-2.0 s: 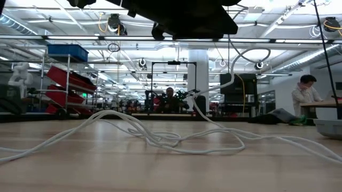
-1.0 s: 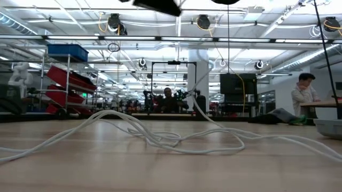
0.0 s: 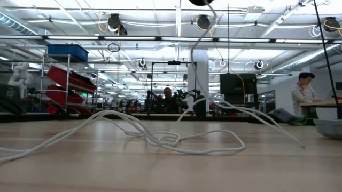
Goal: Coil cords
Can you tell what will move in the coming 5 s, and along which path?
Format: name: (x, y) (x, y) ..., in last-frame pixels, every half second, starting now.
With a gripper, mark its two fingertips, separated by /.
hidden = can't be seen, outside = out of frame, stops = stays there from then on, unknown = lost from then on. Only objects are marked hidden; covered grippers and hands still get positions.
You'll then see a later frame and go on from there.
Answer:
white cord: (174, 113) (182, 122) (179, 120) (183, 120) (189, 121) (187, 121) (187, 121) (187, 121) (187, 121) (185, 121) (180, 120)
left gripper: outside (224, 8)/(227, 0) (190, 23)/(201, 0) (171, 20)/(184, 0) (165, 15)/(179, 0) (185, 7)/(199, 0) (209, 15)/(235, 0) (218, 21)/(235, 0) (226, 27)/(234, 0) outside outside
right gripper: outside outside outside outside (222, 11)/(219, 3) (214, 7)/(212, 0) outside outside outside outside outside

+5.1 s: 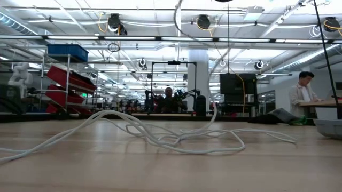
white cord: (180, 119) (186, 118) stops

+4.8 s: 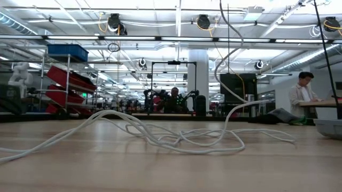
white cord: (187, 118) (185, 119) (180, 118) (177, 118) (176, 117) (175, 117) (177, 118) (175, 117) (175, 117) (175, 117) (178, 118)
right gripper: outside outside (192, 0)/(195, 0) (183, 6)/(185, 0) (172, 12)/(175, 1) (161, 19)/(164, 2) (183, 22)/(185, 14) outside outside outside outside

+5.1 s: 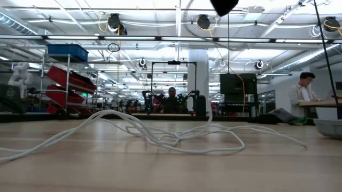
white cord: (180, 118) (176, 118) (174, 118) (173, 118) (173, 118) stops

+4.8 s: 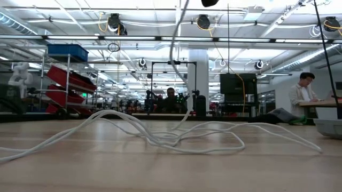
white cord: (173, 121) (173, 121) (173, 121) (173, 121) (173, 121) (173, 121) (174, 119) (185, 116) (196, 113) (202, 110) (199, 107)

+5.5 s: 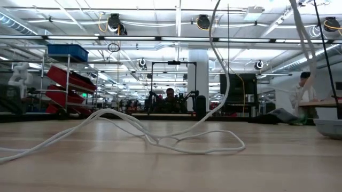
white cord: (196, 103) (198, 98) (185, 99) (174, 103) (174, 106) (185, 110) (199, 113) (196, 112) (196, 112) (192, 111) (192, 111)

